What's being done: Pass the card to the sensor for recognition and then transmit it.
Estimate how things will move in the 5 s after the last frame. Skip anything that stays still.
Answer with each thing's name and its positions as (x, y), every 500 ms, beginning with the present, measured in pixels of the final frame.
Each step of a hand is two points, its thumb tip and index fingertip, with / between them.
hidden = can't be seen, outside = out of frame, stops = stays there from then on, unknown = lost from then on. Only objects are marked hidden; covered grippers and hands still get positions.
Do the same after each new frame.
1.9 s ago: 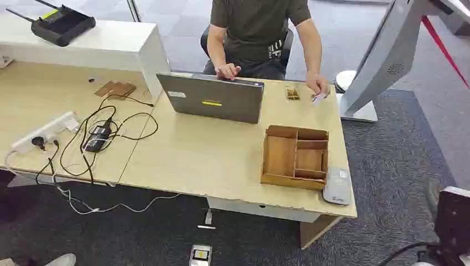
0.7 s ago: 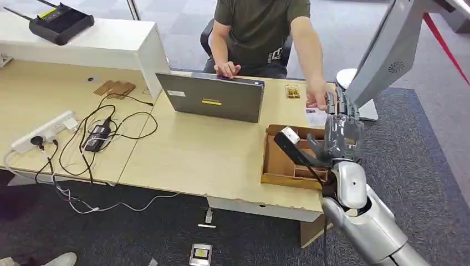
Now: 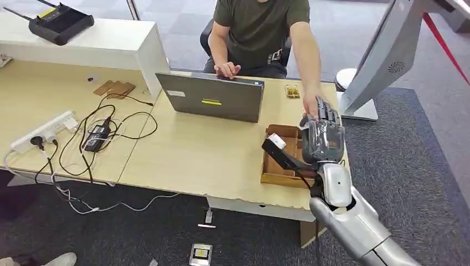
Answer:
white ID card: (310, 123) (325, 142) (355, 165) (343, 176) (339, 180) (342, 172) (311, 138) (291, 121) (287, 115) (290, 85) (283, 78)
robot hand: (303, 125)/(306, 115) (321, 146)/(320, 140) (350, 169)/(347, 163) (340, 183)/(341, 179) (338, 188)/(340, 184) (337, 178)/(336, 170) (307, 144)/(305, 135) (288, 126)/(285, 119) (283, 125)/(281, 114) (286, 129)/(294, 99) (281, 161)/(298, 117)
human hand on the left: (239, 66)/(234, 76) (239, 66)/(234, 76) (240, 65)/(235, 75) (246, 59)/(243, 67) (255, 60)/(252, 68) (256, 64)/(253, 72) (243, 62)/(239, 69) (237, 63)/(231, 69) (237, 67)/(228, 73) stops
human hand on the right: (306, 113)/(314, 119) (305, 84)/(307, 92) (290, 76)/(295, 90) (271, 55)/(274, 64) (255, 56)/(254, 67) (253, 58)/(252, 71) (267, 46)/(266, 54) (274, 61)/(272, 75) (275, 88)/(273, 110) (281, 75)/(285, 84) (279, 70)/(283, 76)

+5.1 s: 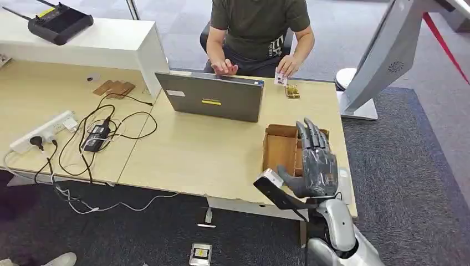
white ID card: (281, 77) (275, 85) stops
brown card: hidden (310, 175) (310, 175) (310, 175) (310, 175) (310, 175) (310, 175) (311, 176) (312, 160) (305, 143) (291, 132)
robot hand: (280, 168)/(298, 122) (280, 203)/(289, 160) (289, 201)/(298, 159) (299, 199)/(307, 159) (308, 196)/(316, 157) (311, 191)/(321, 154) (312, 188)/(321, 156) (315, 179)/(318, 168) (316, 160)/(318, 150) (309, 140)/(309, 131) (295, 127)/(293, 116)
human hand on the right: (278, 69)/(282, 75) (269, 76)/(273, 84) (279, 81)/(284, 91) (289, 86)/(294, 98) (297, 90)/(303, 104) (297, 90)/(303, 104) (297, 90)/(303, 104) (297, 90)/(303, 104) (297, 90)/(303, 104) (294, 85)/(300, 97) (286, 93)/(293, 101)

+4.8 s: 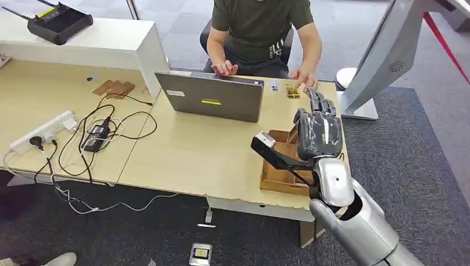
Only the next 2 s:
brown card: (294, 132) (286, 132) (290, 101) (302, 84) (307, 86)
robot hand: (298, 127)/(297, 117) (290, 126)/(289, 115) (294, 127)/(314, 95) (349, 182)/(376, 160) outside
human hand on the right: (290, 76)/(297, 87) (279, 119)/(288, 121) (286, 92)/(293, 96) (296, 80)/(304, 83) (300, 82)/(309, 86)

